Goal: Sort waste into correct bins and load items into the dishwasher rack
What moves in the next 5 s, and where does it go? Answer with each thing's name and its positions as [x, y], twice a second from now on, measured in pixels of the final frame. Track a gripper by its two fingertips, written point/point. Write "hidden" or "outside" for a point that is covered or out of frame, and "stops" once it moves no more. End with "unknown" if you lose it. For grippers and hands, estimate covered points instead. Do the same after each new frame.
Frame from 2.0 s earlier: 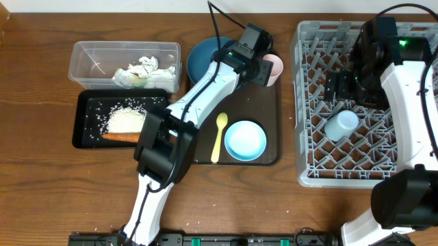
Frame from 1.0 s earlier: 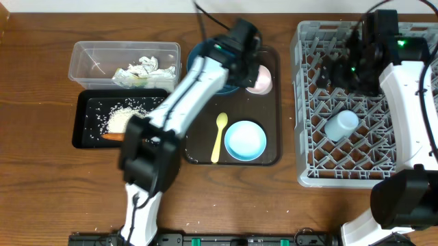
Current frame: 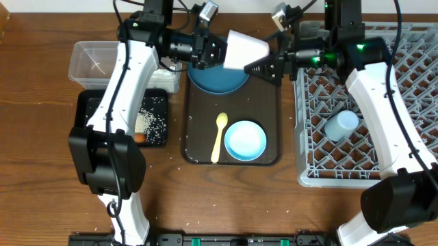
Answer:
pink cup: [246, 51] [249, 50] [252, 49] [290, 70] [337, 97] [384, 124] [390, 133] [386, 137] [383, 140] stops
robot's left gripper: [240, 55]/[240, 55] [240, 55]/[240, 55] [240, 56]/[241, 54] [220, 67]/[230, 65] [214, 80]/[228, 82] [216, 82]/[230, 85] [216, 82]/[230, 85] [216, 82]/[230, 85] [208, 89]/[222, 92] [172, 76]/[188, 75] [147, 74]/[163, 70]
robot's right gripper: [245, 69]/[252, 49] [245, 65]/[248, 49] [249, 62]/[252, 49] [318, 65]/[336, 65] [379, 102]/[403, 112] [387, 123]/[409, 135] [379, 131]/[401, 141] [369, 130]/[401, 146] [365, 92]/[396, 107] [273, 82]/[299, 80] [249, 121]/[267, 117]

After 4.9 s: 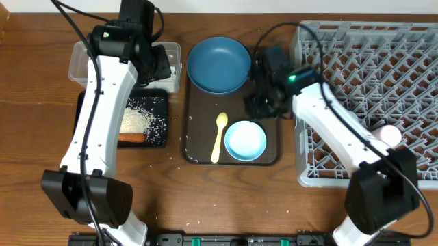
light blue bowl: [245, 140] [246, 141] [246, 138] [244, 133] hidden hidden [377, 70] [370, 71] [366, 71] [365, 71] [365, 66]
robot's left gripper: [146, 74]/[163, 70] [146, 74]/[163, 70] [141, 76]/[168, 69] [138, 76]/[171, 68] stops
robot's right gripper: [247, 114]/[265, 110] [257, 133]/[267, 130] [263, 140]/[266, 139] [262, 125]/[262, 125] [296, 77]/[296, 77] [375, 39]/[375, 39] [380, 14]/[380, 14] [367, 34]/[387, 33] [381, 64]/[405, 73] [379, 77]/[393, 87] [378, 87]/[379, 88]

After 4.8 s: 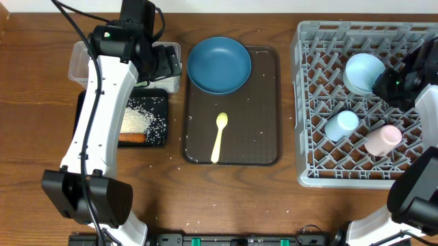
light blue bowl: [364, 74] [367, 51] [369, 29] [358, 32] [355, 40] [357, 42] [361, 43] [357, 45] [347, 51] [334, 63] [331, 65]
robot's right gripper: [375, 86]/[382, 92] [380, 85]/[380, 85] [408, 32]/[408, 32] [373, 24]/[373, 24] [367, 36]/[367, 36] [375, 39]/[375, 39] [371, 39]/[371, 39] [375, 37]/[375, 37] [347, 39]/[357, 32] [315, 34]/[336, 23] [245, 59]/[276, 49]

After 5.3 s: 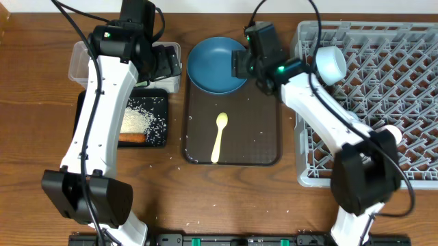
dark blue plate: [219, 65] [219, 66] [222, 77] [270, 45] [348, 20] [402, 28] [421, 40] hidden [415, 46] [405, 49] [407, 48]
robot's right gripper: [233, 62]/[254, 62] [241, 81]/[252, 83] [254, 82]/[254, 82] [299, 33]/[299, 33] [413, 23]/[413, 23] outside outside outside outside [382, 27]/[398, 14] [361, 30]/[391, 13]

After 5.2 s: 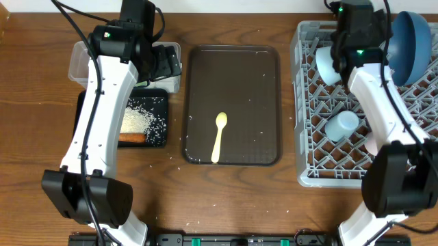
yellow spoon: [219, 137] [219, 137] [219, 137] [219, 137] [217, 135] [215, 132] [245, 114] [305, 86] [324, 92] [316, 102] [309, 109]
robot's right gripper: [348, 34]/[380, 21] [254, 58]/[277, 54] [214, 106]/[232, 108] [216, 117]/[231, 120] [216, 124]/[224, 125] [217, 122]/[217, 122] [235, 99]/[235, 99] [307, 74]/[307, 74] [325, 79]/[325, 79] [321, 86]/[321, 85] [304, 90]/[331, 82]

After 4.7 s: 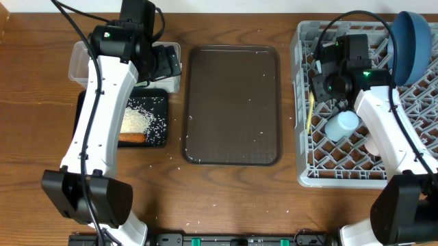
robot's left gripper: [137, 76]/[172, 68] [137, 76]/[172, 68] [137, 76]/[172, 68] [137, 76]/[172, 68] [137, 76]/[172, 68] [137, 76]/[172, 68] [137, 76]/[172, 68] [137, 76]/[172, 68] [129, 40]/[169, 38] [115, 81]/[155, 79] [109, 130]/[146, 126]
robot's right gripper: [311, 87]/[331, 81] [302, 86]/[336, 77] [331, 92]/[377, 84] [365, 98]/[418, 101] [333, 132]/[375, 132] [325, 137]/[364, 136] [323, 139]/[362, 139] stops

